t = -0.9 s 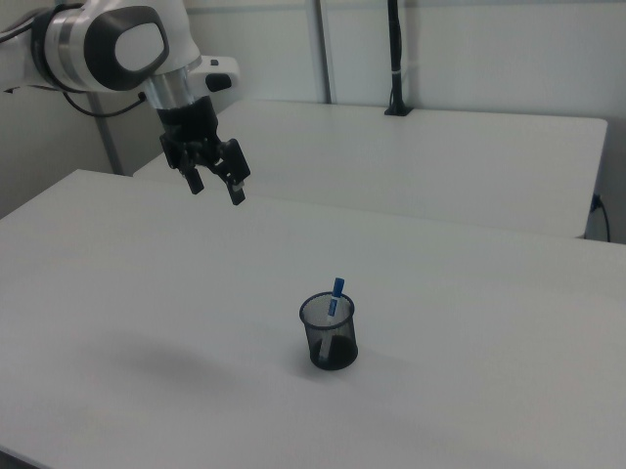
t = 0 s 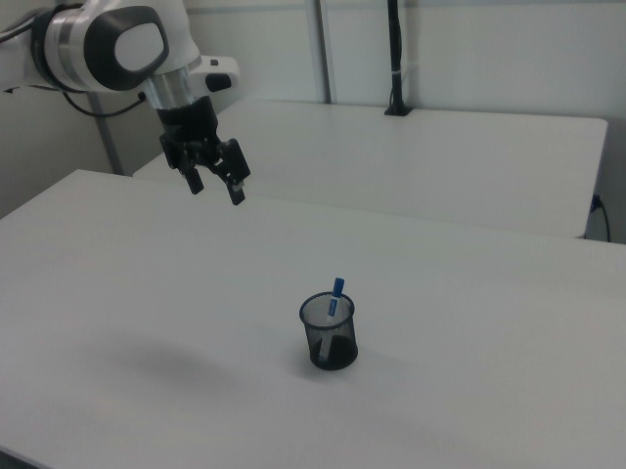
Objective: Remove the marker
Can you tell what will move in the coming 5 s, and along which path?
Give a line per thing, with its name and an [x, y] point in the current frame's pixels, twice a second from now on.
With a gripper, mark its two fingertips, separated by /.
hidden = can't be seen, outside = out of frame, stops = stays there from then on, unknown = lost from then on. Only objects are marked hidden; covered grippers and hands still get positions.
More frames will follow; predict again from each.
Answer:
blue and white marker: [332, 320] [332, 320] [332, 320] [332, 320] [332, 320] [332, 320] [330, 296] [327, 268] [305, 264] [263, 285] [225, 306]
black mesh pen holder: [330, 330] [330, 330] [330, 330] [330, 330] [330, 330] [330, 330] [334, 332] [340, 333] stops
gripper: [240, 202]/[202, 193] [245, 202]/[206, 194] [296, 212]/[245, 212] [342, 230]/[293, 233] [364, 277]/[320, 278] [363, 291]/[333, 289] [353, 289]/[343, 287] [351, 256]/[342, 255] [325, 193]/[315, 191] [265, 212]/[256, 209] [248, 280]/[240, 277]

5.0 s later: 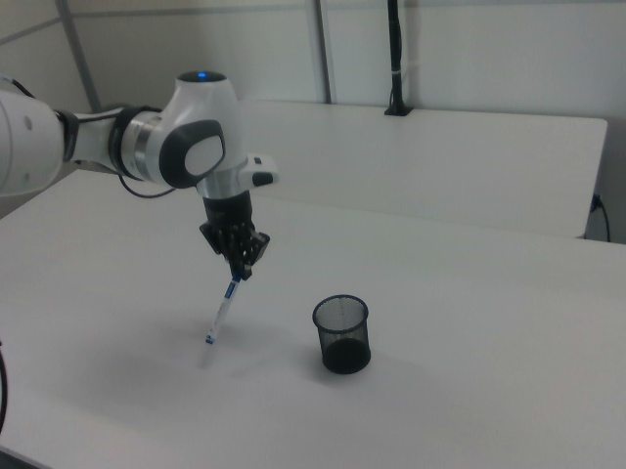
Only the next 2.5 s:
blue and white marker: [225, 304] [230, 322] [233, 331] stops
gripper: [248, 275]/[240, 273] [255, 299]/[247, 297] [268, 300]/[240, 289] [265, 249]/[231, 237] [235, 205]/[199, 192] [238, 203]/[199, 192]

